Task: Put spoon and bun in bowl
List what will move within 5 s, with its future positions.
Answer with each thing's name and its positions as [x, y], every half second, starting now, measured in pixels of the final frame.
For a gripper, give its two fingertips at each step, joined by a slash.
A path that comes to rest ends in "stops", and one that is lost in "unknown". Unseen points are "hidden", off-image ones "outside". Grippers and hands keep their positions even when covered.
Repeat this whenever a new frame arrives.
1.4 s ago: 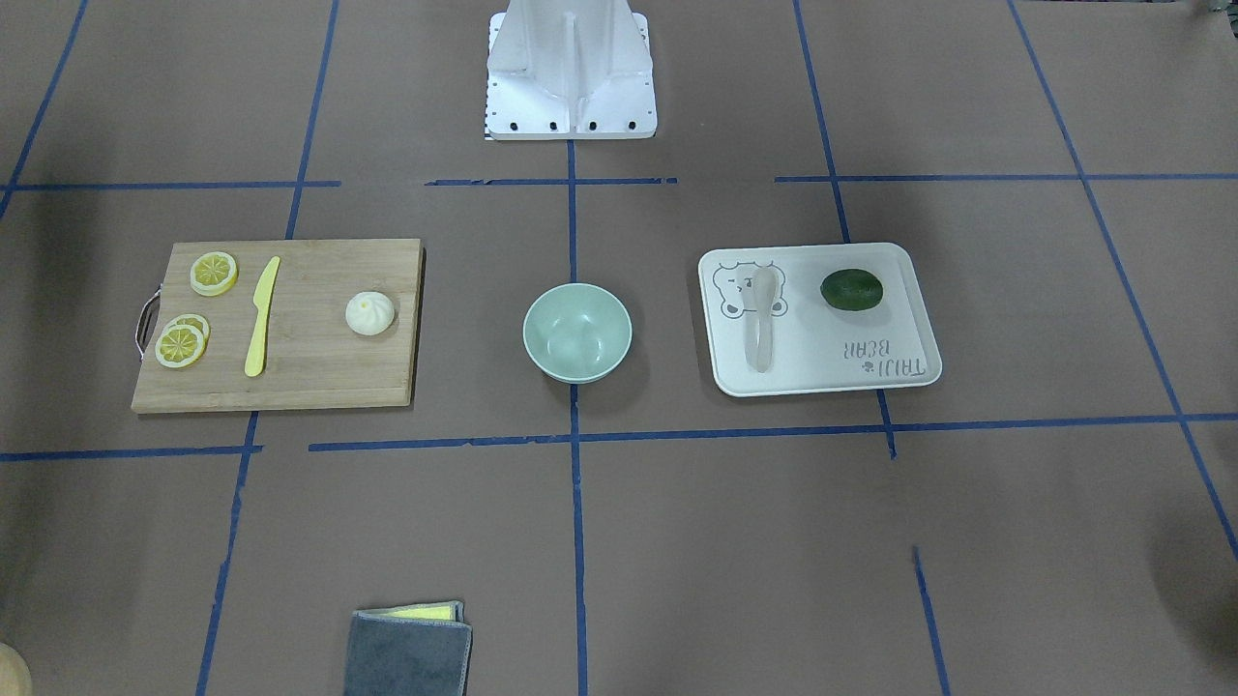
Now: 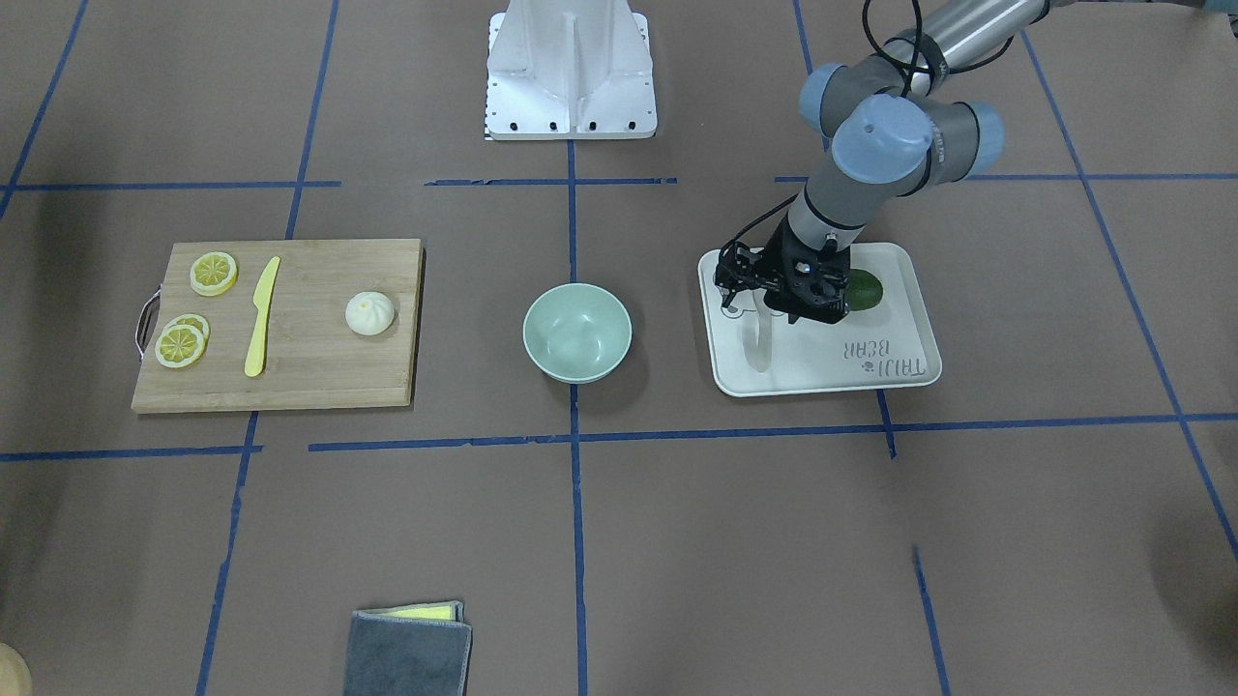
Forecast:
white spoon: [762, 315] [759, 321] [755, 326] [747, 331] [700, 333] [647, 343] [593, 352] [575, 356] stops
robot's left gripper: [786, 315]/[726, 300] [787, 323]/[732, 312] [772, 326]/[743, 320] [752, 325]/[748, 324] [694, 320]/[690, 318] [604, 345]/[599, 344] [591, 351]/[580, 350] [686, 345]/[623, 331] [851, 348]/[776, 323] [924, 336]/[846, 307] [927, 336]/[849, 307]
robot's right gripper: outside outside outside outside outside outside outside [67, 316]/outside [250, 295]/[180, 302] [365, 284]/[305, 286] [385, 283]/[332, 285]

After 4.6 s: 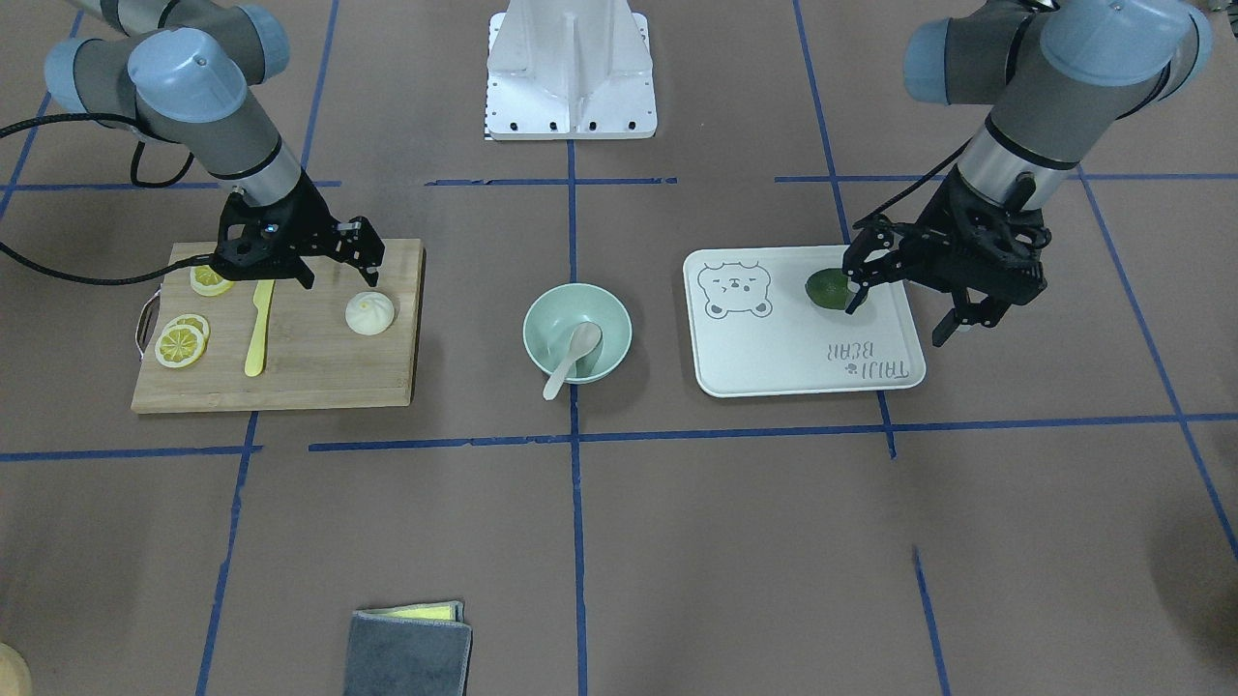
white round bun: [369, 313] [369, 314] [368, 315] [376, 315] [447, 311] [518, 307] [573, 307] [575, 321] stops
robot's left gripper: [926, 335]/[847, 306] [927, 336]/[849, 307] [927, 336]/[849, 308] [928, 337]/[849, 308] [928, 336]/[849, 308] [931, 334]/[852, 306] [932, 334]/[853, 306] [948, 343]/[868, 317] [1024, 353]/[943, 328] [1212, 340]/[1126, 310] outside/[1186, 259]
robot's right gripper: [373, 283]/[314, 285] [384, 285]/[341, 287] [385, 297]/[347, 298] [373, 302]/[361, 303] [411, 300]/[404, 301] [528, 292]/[521, 293] [574, 289]/[566, 289] [585, 297]/[525, 301] [432, 322]/[360, 326] [99, 334]/[16, 344] outside

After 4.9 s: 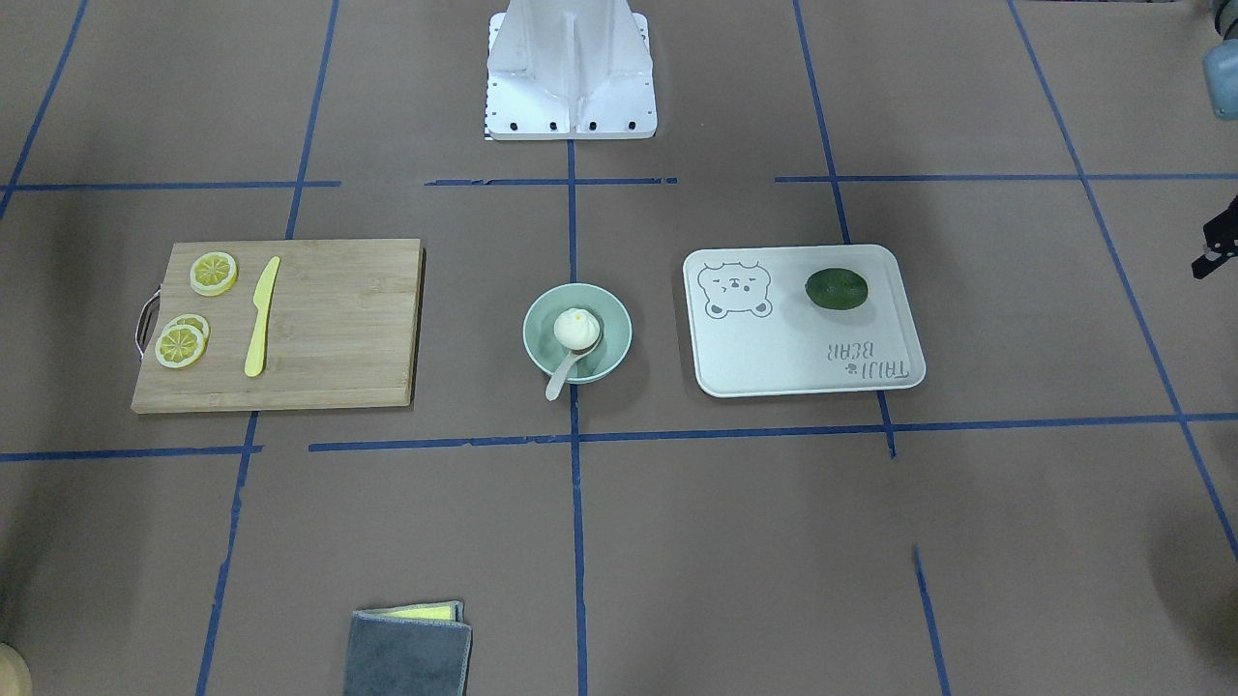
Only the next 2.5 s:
robot's left gripper: outside/[1189, 269] outside/[1170, 221] outside/[1170, 219] outside outside outside

